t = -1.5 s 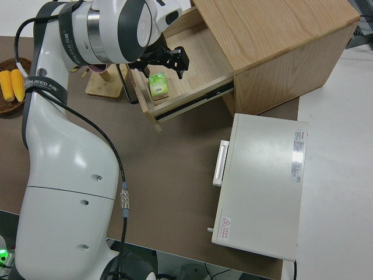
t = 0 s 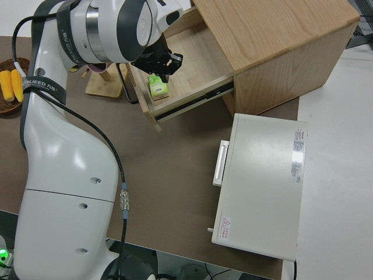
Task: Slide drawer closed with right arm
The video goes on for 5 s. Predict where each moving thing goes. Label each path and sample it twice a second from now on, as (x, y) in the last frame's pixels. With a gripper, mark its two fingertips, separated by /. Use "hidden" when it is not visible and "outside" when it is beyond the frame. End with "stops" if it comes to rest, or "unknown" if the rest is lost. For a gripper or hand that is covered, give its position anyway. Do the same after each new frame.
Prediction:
wooden drawer with black handle: (177, 67) (177, 67) (177, 67) (177, 67) (177, 67) (177, 67) (177, 67) (177, 67) (180, 66) (191, 61) (203, 56)
small green carton: (158, 86) (158, 86) (158, 86) (158, 86) (158, 86) (158, 86) (158, 86) (158, 86) (161, 84) (173, 79) (186, 74)
black robot gripper: (156, 78)/(166, 82) (152, 79)/(160, 82) (144, 80)/(149, 83) (107, 84)/(110, 86) (91, 92)/(93, 93) (93, 103)/(96, 101) (100, 109)/(103, 107) (112, 104)/(115, 102) (125, 98)/(128, 96) (137, 92)/(140, 90) (149, 86)/(152, 84)

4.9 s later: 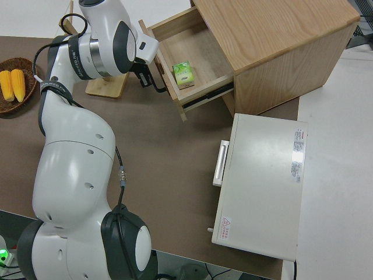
wooden drawer with black handle: (200, 57) (217, 50) (233, 44) (240, 40) (247, 38) stops
small green carton: (184, 75) (200, 67) (217, 60) hidden hidden hidden hidden hidden hidden hidden hidden
black robot gripper: (147, 86)/(150, 85) (167, 84)/(170, 82) (186, 82)/(190, 80) (195, 79)/(198, 77) (202, 75)/(205, 73) (185, 76)/(188, 75) (169, 77)/(171, 76) (153, 78)/(155, 78) (144, 85)/(149, 86) (137, 87)/(149, 87) (132, 81)/(157, 82)

